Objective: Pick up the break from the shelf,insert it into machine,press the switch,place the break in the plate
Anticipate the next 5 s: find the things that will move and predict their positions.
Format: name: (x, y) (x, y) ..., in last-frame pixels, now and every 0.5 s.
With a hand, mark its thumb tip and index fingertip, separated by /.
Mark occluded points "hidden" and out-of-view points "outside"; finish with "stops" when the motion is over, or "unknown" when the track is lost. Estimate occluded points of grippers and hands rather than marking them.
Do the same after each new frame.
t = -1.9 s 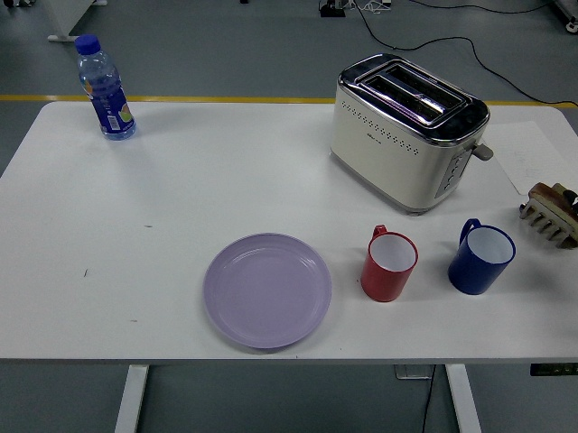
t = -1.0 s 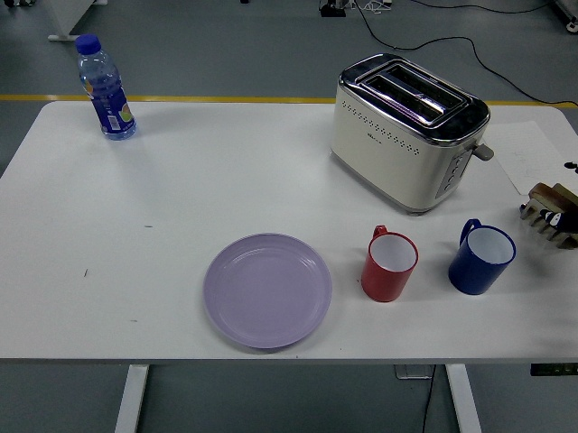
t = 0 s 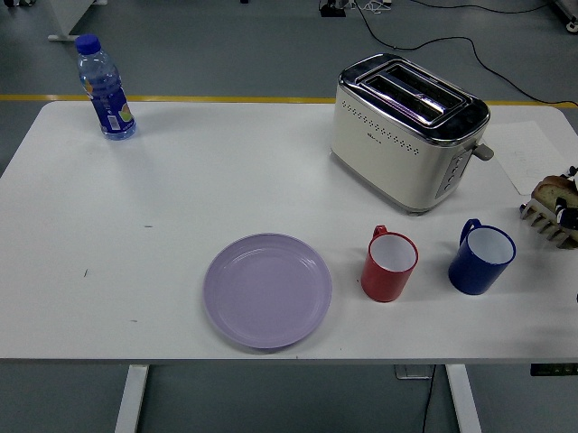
slice of bread: (560, 207) (568, 178) (576, 128) (572, 51) (546, 12) (492, 16) (445, 25) (417, 45) (420, 68) (413, 77) (406, 97)
right robot hand: (559, 199)/(559, 179) outside outside outside outside outside (450, 1)/(462, 0) (420, 14)/(433, 2) (425, 41)/(430, 16) (411, 54)/(415, 27) (390, 66)/(395, 32)

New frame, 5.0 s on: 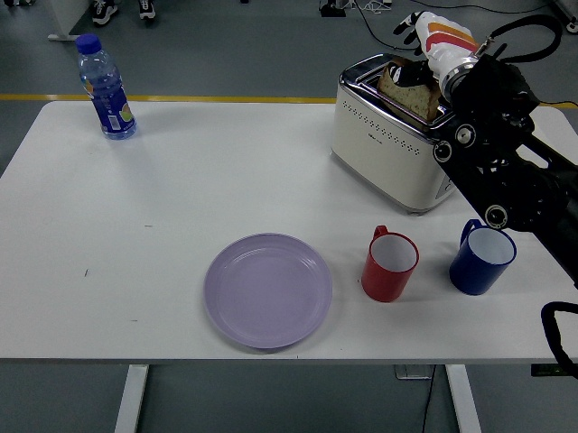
slice of bread: (406, 97) (399, 103) stops
right robot hand: (390, 66)/(395, 32) (406, 53)/(427, 0) (494, 34)/(529, 2) (546, 65)/(541, 41) (519, 119)/(510, 97) (504, 152)/(494, 132) (498, 166)/(487, 148) (490, 173)/(480, 156) (482, 183)/(472, 169) (491, 187)/(481, 175) (511, 171)/(501, 157)

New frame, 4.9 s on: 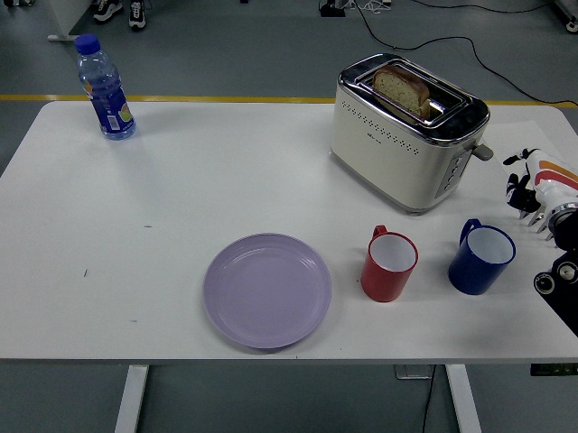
slice of bread: (398, 102) (398, 102) (398, 105) (397, 107) (396, 119) (397, 109) (398, 101) stops
grey toaster lever: (483, 152) (483, 152) (481, 157) (480, 161) (473, 171) (479, 161) (483, 153) stops
right robot hand: (513, 176)/(503, 162) (505, 152)/(495, 137) (498, 163)/(487, 149) (491, 172)/(480, 159) (488, 183)/(476, 171) (493, 188)/(482, 177) (503, 187)/(493, 178) (519, 163)/(513, 149) (493, 127)/(505, 94) (445, 97)/(473, 43) (410, 91)/(433, 42)

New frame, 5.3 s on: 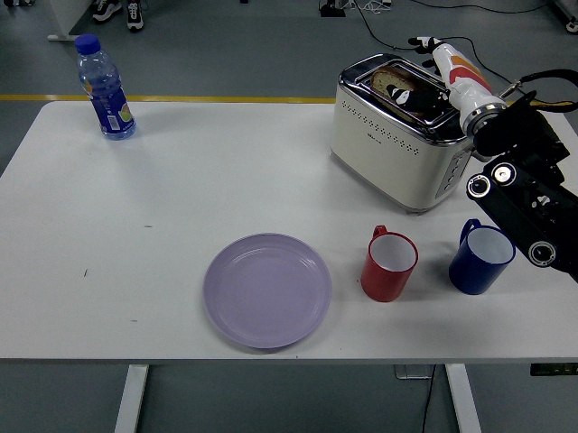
slice of bread: (396, 101) (396, 101) (396, 101) (396, 101) (399, 100) (408, 91) (428, 63) (439, 27) (390, 59) (317, 137) (280, 220)
right robot hand: (389, 88)/(409, 41) (380, 89)/(395, 49) (376, 92)/(386, 55) (383, 97)/(393, 61) (389, 92)/(395, 63) (406, 77)/(408, 52) (430, 38)/(435, 16) (446, 5)/(453, 0) (397, 38)/(405, 23) (319, 106)/(328, 73) (278, 192)/(287, 160)

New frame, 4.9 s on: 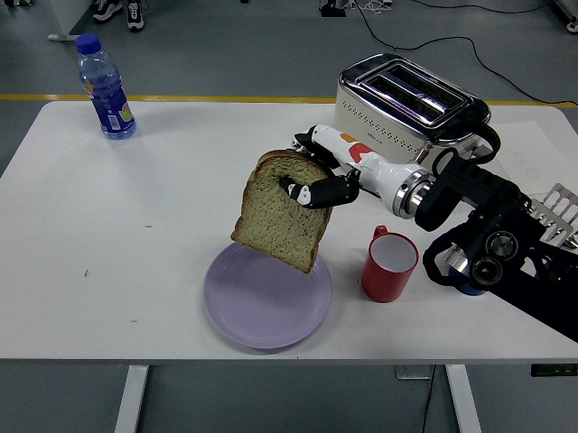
slice of bread: (284, 210) (266, 261) (262, 278) (259, 286) (259, 282) (259, 290) stops
right robot hand: (282, 181)/(291, 150) (263, 233)/(270, 203) (259, 249)/(266, 222) (259, 257)/(265, 232) (258, 254)/(260, 227) (251, 243)/(242, 213) (277, 182)/(266, 138) (392, 66)/(361, 28) (508, 13)/(459, 1) outside outside

